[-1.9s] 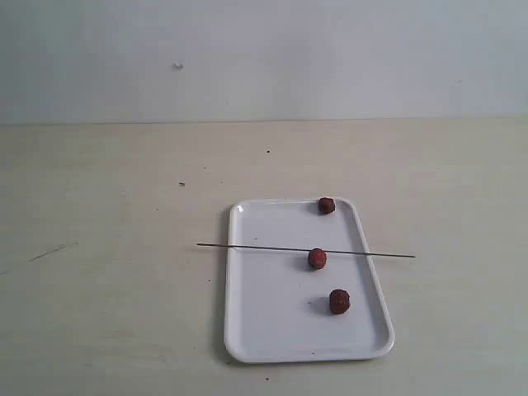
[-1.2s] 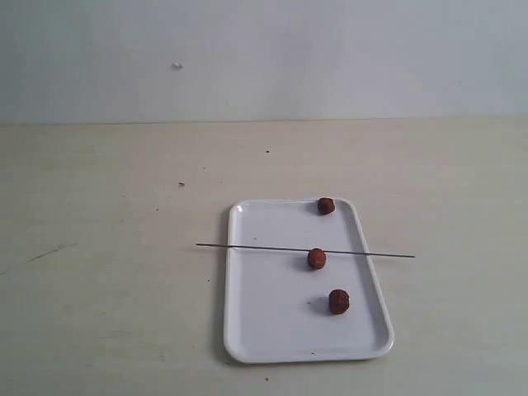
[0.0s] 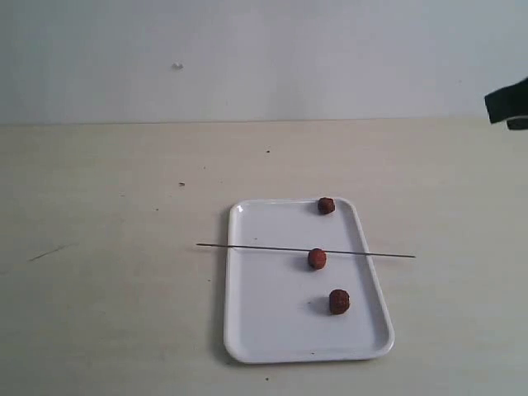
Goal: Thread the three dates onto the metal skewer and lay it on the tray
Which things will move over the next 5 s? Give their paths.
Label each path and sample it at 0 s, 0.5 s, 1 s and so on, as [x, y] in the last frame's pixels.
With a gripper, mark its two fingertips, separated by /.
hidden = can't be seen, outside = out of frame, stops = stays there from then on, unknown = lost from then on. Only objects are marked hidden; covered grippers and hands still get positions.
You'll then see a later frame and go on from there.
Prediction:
thin metal skewer: [305, 251] [305, 251] [305, 251] [305, 251] [305, 251] [305, 251] [305, 251] [310, 247] [318, 219] [398, 175] [475, 205]
right gripper: outside [464, 227]/[450, 220] [447, 248]/[418, 224] [405, 253]/[376, 236] [375, 248]/[351, 240] [373, 255]/[355, 249] [370, 263]/[355, 257] [368, 266]/[353, 256] [371, 246]/[358, 232] [447, 214]/[427, 198] outside

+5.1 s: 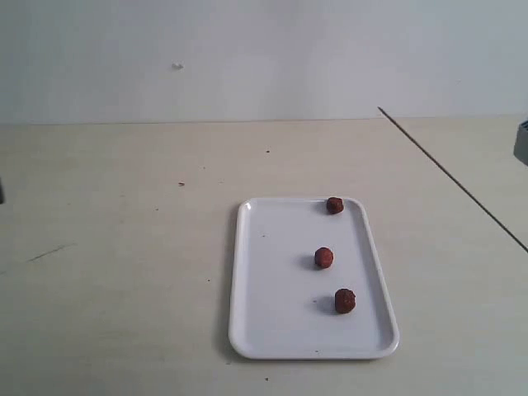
thin metal skewer: [489, 215] [483, 215] [485, 216] [487, 219] [488, 219] [516, 225] [526, 225] [526, 208] stops
left gripper: outside [89, 191]/[97, 182] [191, 300]/[237, 271] [326, 320]/[342, 285] [310, 314]/[323, 279] [321, 321]/[333, 286] [339, 335]/[347, 297] [340, 351]/[347, 309] [342, 358]/[348, 315] [338, 353]/[347, 312] [325, 347]/[342, 309]

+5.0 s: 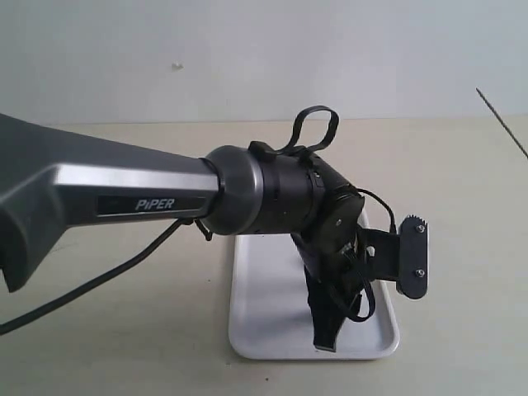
thin metal skewer: [526, 209] [526, 211] [526, 261] [459, 324] [424, 318] [418, 311] [412, 304] [382, 274] [366, 252] stops
large dark red date: hidden hidden hidden [263, 211] [276, 217] [279, 216] [283, 214] [288, 210] [297, 205] [298, 205] hidden
left gripper: [325, 347]/[342, 309] [325, 346]/[342, 308] [300, 302]/[315, 269] [246, 247]/[264, 219] [249, 252]/[272, 227] [252, 251]/[275, 225] [254, 250]/[278, 224] [259, 247]/[284, 220] [266, 244]/[292, 215] [267, 244]/[293, 218] [267, 237]/[291, 216]
right gripper: outside outside outside outside [521, 394]/[501, 379] [492, 375]/[472, 357] [464, 355]/[444, 335] [431, 320]/[413, 305] [411, 291]/[398, 281] stops

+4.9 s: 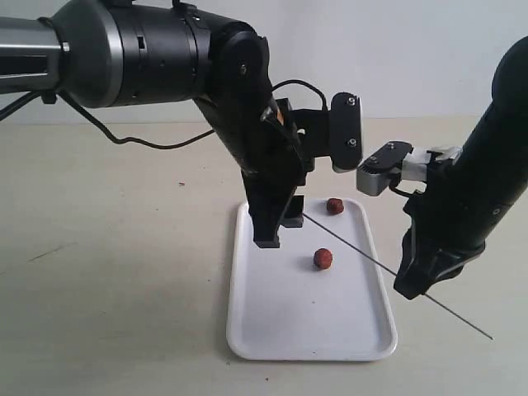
thin metal skewer: [370, 257] [359, 247] [383, 178] [413, 148] [435, 136] [445, 151] [456, 166] [462, 170] stops
large dark red date: hidden [288, 198] [331, 110] [372, 76] [400, 65] [410, 90] [420, 115] [427, 122] stops
left gripper: [267, 244]/[292, 224] [264, 209]/[289, 186] [229, 144]/[241, 131] [231, 144]/[242, 131] [243, 162]/[258, 149] [269, 207]/[294, 194] [295, 252]/[330, 239] [325, 254]/[362, 246] [332, 260]/[367, 255] [331, 270]/[365, 267] [327, 276]/[362, 273]
right gripper: [413, 295]/[400, 285] [398, 289]/[388, 278] [406, 226]/[399, 212] [429, 203]/[424, 189] [449, 196]/[443, 182] [464, 213]/[457, 198] [480, 230]/[470, 214] [485, 234]/[473, 216] stops

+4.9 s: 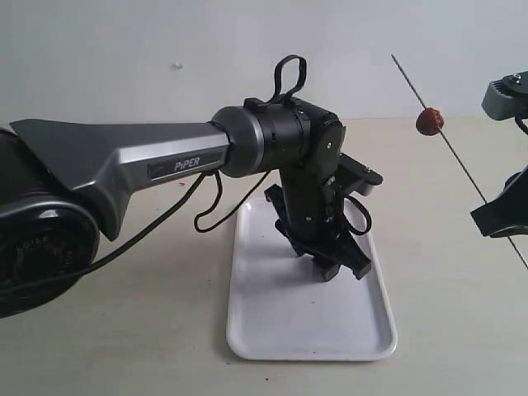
thin metal skewer: [464, 170] [464, 170] [464, 170] [482, 185] [472, 225] [454, 271] [448, 277] [440, 273] [432, 275] [434, 274] [435, 271]
white rectangular tray: [308, 278] [308, 278] [306, 276] [284, 267] [280, 265] stops
large dark red date: [430, 121] [430, 121] [430, 121] [445, 142] [434, 192] [418, 250] [413, 261] [405, 259] [396, 262] stops
round red date: hidden hidden hidden hidden hidden [298, 184] [307, 187] [306, 201] [302, 214] [305, 215] [308, 216]
left gripper: [328, 276]/[362, 273] [326, 274]/[362, 273] [321, 269]/[361, 272] [278, 255]/[316, 271] [271, 235]/[302, 244] [272, 215]/[296, 211] [263, 208]/[300, 202] [248, 217]/[297, 215] [237, 227]/[292, 227] [240, 228]/[296, 228] [242, 229]/[299, 229]
right gripper: [486, 233]/[475, 216] [486, 233]/[475, 216] [486, 233]/[475, 216] [507, 251]/[494, 235] outside outside [526, 338]/[526, 323] [526, 336]/[521, 322] [526, 333]/[515, 320] [526, 330]/[517, 318] [526, 326]/[516, 315]

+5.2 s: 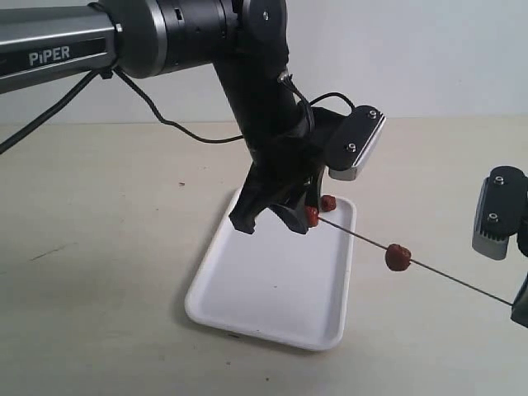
thin metal skewer: [433, 269] [428, 265] [422, 261] [407, 252] [390, 242] [380, 236] [380, 236] [382, 235] [385, 227] [400, 233] [417, 234]
large dark red date: [398, 257] [392, 254] [386, 251] [371, 243] [354, 233] [345, 228] [349, 229] [355, 229] [365, 223] [374, 225] [389, 223]
round red date: [308, 216] [308, 216] [308, 215] [313, 216] [319, 216] [324, 216] [328, 216] [335, 216] [346, 210] [352, 214] [369, 211]
left gripper: [242, 229]/[299, 229] [242, 228]/[299, 229] [242, 228]/[299, 229] [246, 228]/[304, 229] [252, 229]/[310, 230] [257, 230]/[316, 231] [261, 230]/[321, 231] [268, 231]/[328, 232] [293, 232]/[341, 244] [296, 176]/[340, 178] [280, 106]/[316, 108]
right gripper: [525, 324]/[514, 313] [521, 319]/[509, 307] [518, 314]/[504, 302] [513, 309]/[488, 292] [508, 304]/[468, 281] [505, 300]/[456, 275] [506, 301]/[457, 275] [507, 302]/[458, 275] [506, 297]/[459, 271] [506, 296]/[466, 274] [507, 290]/[476, 276]

